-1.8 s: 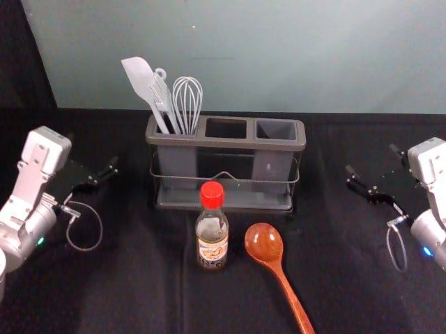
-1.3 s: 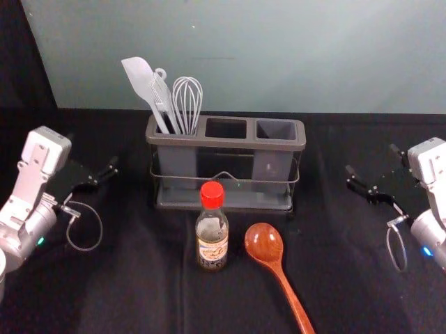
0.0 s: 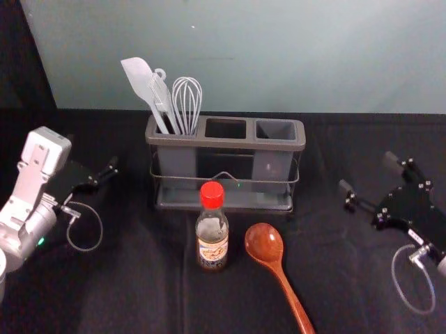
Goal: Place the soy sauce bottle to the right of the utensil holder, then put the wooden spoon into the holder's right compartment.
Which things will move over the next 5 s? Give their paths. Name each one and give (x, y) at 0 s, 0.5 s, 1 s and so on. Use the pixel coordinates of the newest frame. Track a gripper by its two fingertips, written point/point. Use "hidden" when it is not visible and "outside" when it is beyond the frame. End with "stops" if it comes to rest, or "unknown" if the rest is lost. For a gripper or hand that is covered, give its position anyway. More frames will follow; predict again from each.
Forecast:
soy sauce bottle with red cap: (212, 228) (212, 228) (212, 228) (212, 228) (212, 228) (212, 228) (216, 226) (220, 224) (224, 221) (291, 212) (341, 199)
robot's right gripper: (342, 186)/(384, 159) (279, 221)/(312, 183) (225, 229)/(252, 184) (203, 222)/(230, 180) (189, 220)/(216, 179) (189, 220)/(216, 179) (193, 211)/(210, 185) (197, 206)/(208, 190) (212, 199)/(223, 182) (285, 192)/(298, 176) (343, 174)/(357, 160)

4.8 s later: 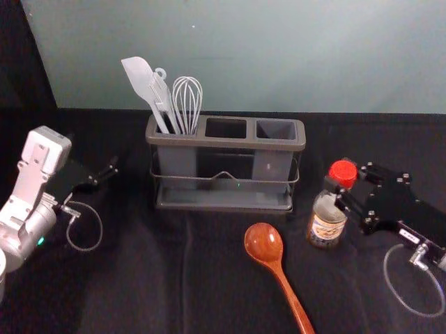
soy sauce bottle with red cap: (331, 207) (348, 186) (337, 165) (325, 161) stops
robot's right gripper: (327, 182)/(341, 168) (347, 159)/(362, 148) (334, 136)/(347, 126) (321, 133)/(334, 124) (320, 135)/(333, 126) (313, 140)/(341, 120) (311, 141)/(345, 118) (323, 123)/(362, 93) (277, 159)/(313, 120) (237, 231)/(271, 197) (244, 247)/(280, 222)

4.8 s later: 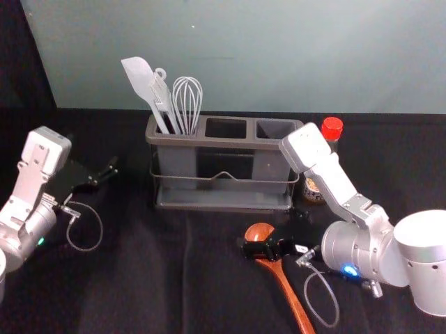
robot's right gripper: (240, 245)/(275, 217) (242, 251)/(278, 228) (243, 246)/(279, 225) (240, 247)/(276, 228) (238, 248)/(274, 228) (240, 247)/(272, 229) (241, 246)/(270, 230) (240, 241)/(269, 225) (231, 216)/(261, 196) stops

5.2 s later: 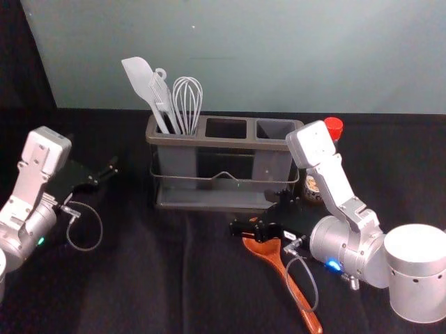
wooden spoon: (278, 265) (278, 265) (278, 265) (278, 265) (278, 265) (278, 265) (278, 265) (279, 265) (268, 249) (272, 192) (281, 125)
robot's right gripper: (229, 220)/(265, 196) (232, 227)/(268, 203) (234, 240)/(269, 216) (237, 243)/(272, 220) (239, 244)/(274, 221) (240, 245)/(274, 223) (240, 247)/(275, 225) (242, 245)/(271, 226) (232, 231)/(261, 210) (221, 194)/(252, 166) (241, 106)/(282, 78)

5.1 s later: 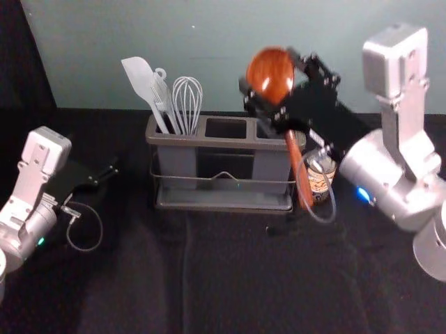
wooden spoon: (283, 112) (274, 73) (265, 56) (257, 56) (257, 62) (264, 75) (269, 97) (274, 118) (273, 127) (267, 128) (264, 125)
robot's right gripper: (243, 83)/(285, 55) (238, 32)/(281, 3) (225, 31)/(261, 0) (218, 34)/(251, 5) (215, 43)/(248, 14) (229, 54)/(262, 25) (248, 75)/(282, 45) (254, 104)/(287, 77) (252, 115)/(284, 89) (250, 116)/(285, 88) (252, 116)/(291, 82)

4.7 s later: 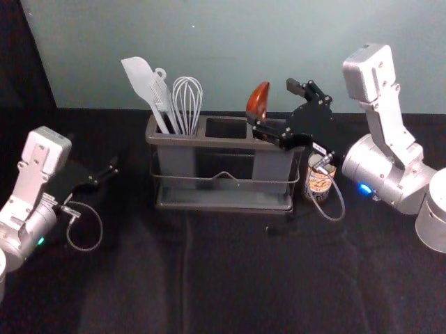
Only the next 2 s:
robot's right gripper: (249, 118)/(287, 86) (259, 115)/(300, 80) (284, 154)/(334, 126) (304, 196)/(355, 172) (320, 206)/(369, 186)

